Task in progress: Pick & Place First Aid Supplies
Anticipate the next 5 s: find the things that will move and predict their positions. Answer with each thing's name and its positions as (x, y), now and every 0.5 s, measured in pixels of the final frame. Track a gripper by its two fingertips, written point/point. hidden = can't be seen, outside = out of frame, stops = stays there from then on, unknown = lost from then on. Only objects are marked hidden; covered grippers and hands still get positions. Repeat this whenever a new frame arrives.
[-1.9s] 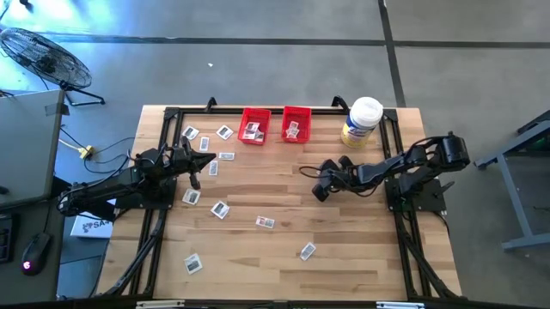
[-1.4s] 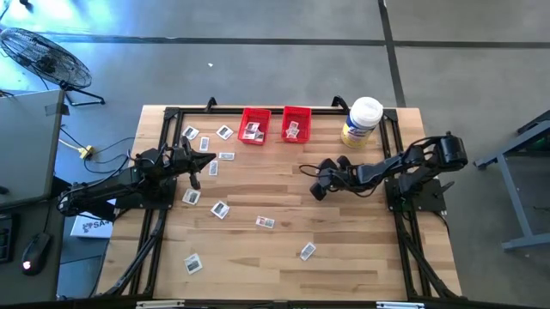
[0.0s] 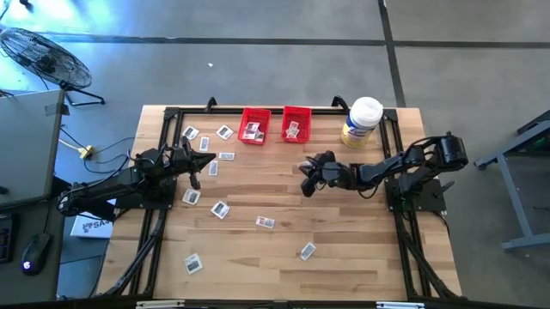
small white rectangular packet: (305, 167) (296, 139) hidden hidden (295, 135) stops
robot's right gripper: (299, 168)/(299, 168) (291, 136)/(291, 136) (288, 124)/(288, 124) (284, 134)/(288, 133) (311, 171)/(314, 170) (329, 186)/(335, 184) (334, 185)/(340, 184) (331, 185)/(337, 184) (332, 186)/(336, 185) (335, 187)/(335, 187) (330, 185)/(330, 185)

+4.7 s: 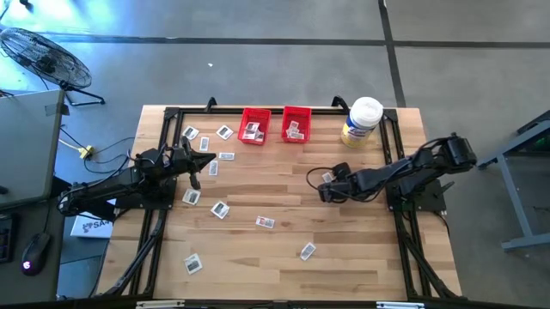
small white rectangular packet: (329, 180) (319, 179) (301, 143) (300, 138) (299, 132) stops
robot's right gripper: (335, 186)/(335, 186) (325, 182)/(325, 182) (308, 150)/(308, 150) (299, 126)/(300, 126) (294, 142)/(297, 140) (274, 200)/(276, 195) (259, 217)/(260, 210) (256, 222)/(257, 215) (257, 222)/(258, 216) (257, 220)/(257, 219) (259, 216)/(259, 215)

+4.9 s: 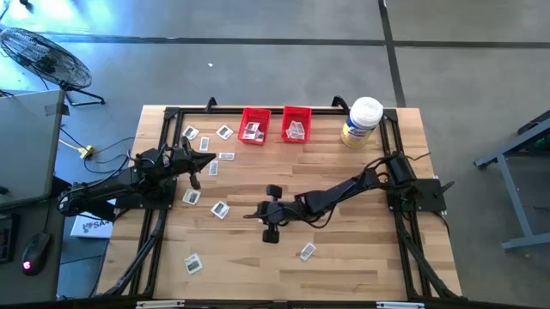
small white packet with red print: (266, 221) hidden hidden hidden (264, 220) hidden hidden hidden hidden (293, 130) (293, 130)
robot's left gripper: (216, 155)/(216, 156) (216, 155)/(216, 156) (216, 155)/(216, 156) (216, 155)/(216, 156) (216, 155)/(216, 156) (216, 156)/(216, 156) (216, 156)/(216, 156) (216, 156)/(216, 156) (216, 156)/(216, 156) (216, 155)/(216, 155) (206, 136)/(206, 136)
robot's right gripper: (254, 216)/(254, 215) (262, 219)/(263, 213) (262, 220)/(262, 217) (264, 217)/(264, 216) (261, 215)/(261, 215) (259, 209)/(259, 209) (279, 141)/(279, 141) (295, 122)/(296, 122) (285, 137)/(287, 135) (288, 230)/(289, 225) (298, 257)/(298, 247)

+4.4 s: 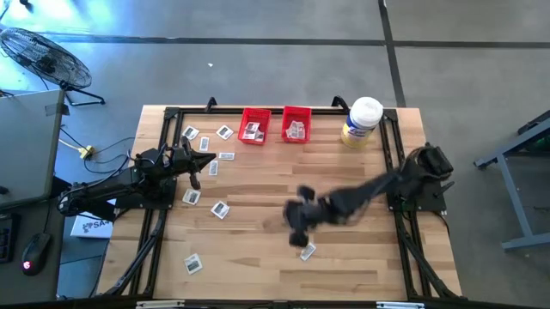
robot's left gripper: (216, 155)/(216, 156) (210, 141)/(210, 141) (199, 128)/(199, 128) (199, 128)/(199, 128) (203, 132)/(203, 132) (205, 135)/(206, 135) stops
robot's right gripper: (285, 217)/(285, 213) (296, 254)/(298, 244) (301, 259)/(300, 251) (301, 262)/(299, 255) (301, 253)/(301, 251) (289, 241)/(289, 240) (301, 254)/(301, 248) (305, 256)/(303, 253) (303, 248)/(303, 247) (287, 205)/(287, 204) (281, 121)/(281, 121)

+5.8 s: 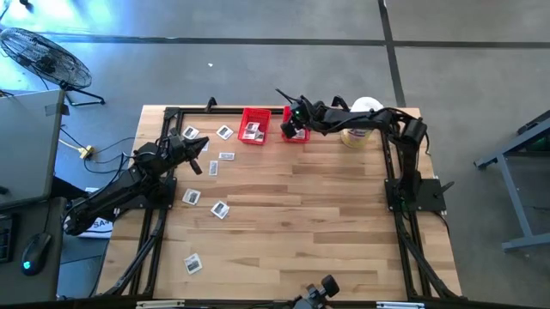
robot's left gripper: (208, 139)/(208, 139) (208, 139)/(208, 139) (208, 139)/(208, 139) (208, 139)/(208, 139) (210, 143)/(210, 143) (221, 167)/(221, 167) (232, 196)/(232, 196) (237, 225)/(237, 226) (233, 209)/(236, 213) (228, 202)/(233, 208) (226, 202)/(231, 208)
robot's right gripper: (295, 118)/(296, 117) (290, 143)/(291, 141) (286, 214)/(286, 214) (281, 247)/(281, 247) (278, 245)/(278, 245) (281, 221)/(281, 221) (282, 217)/(282, 217) stops

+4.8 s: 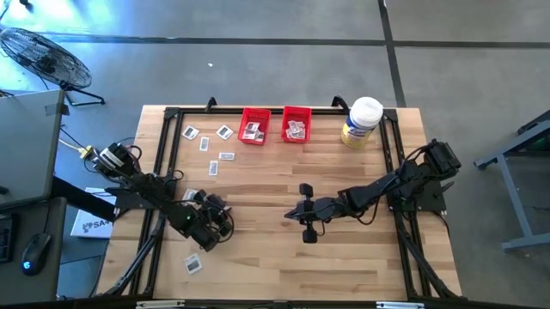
square white packet with dark label: (220, 209) (221, 208) hidden hidden hidden hidden (256, 124) stops
robot's left gripper: (227, 203)/(232, 209) (228, 205)/(229, 206) (229, 197)/(229, 197) (254, 157)/(254, 157) (264, 126)/(264, 126) (258, 123)/(259, 124) (246, 112)/(250, 117) (231, 134)/(235, 138) (226, 132)/(230, 135) stops
robot's right gripper: (285, 217)/(285, 217) (285, 217)/(285, 217) (286, 217)/(286, 217) (293, 211)/(293, 211) (291, 201)/(291, 201) (290, 191)/(290, 191) (289, 181)/(289, 181) stops

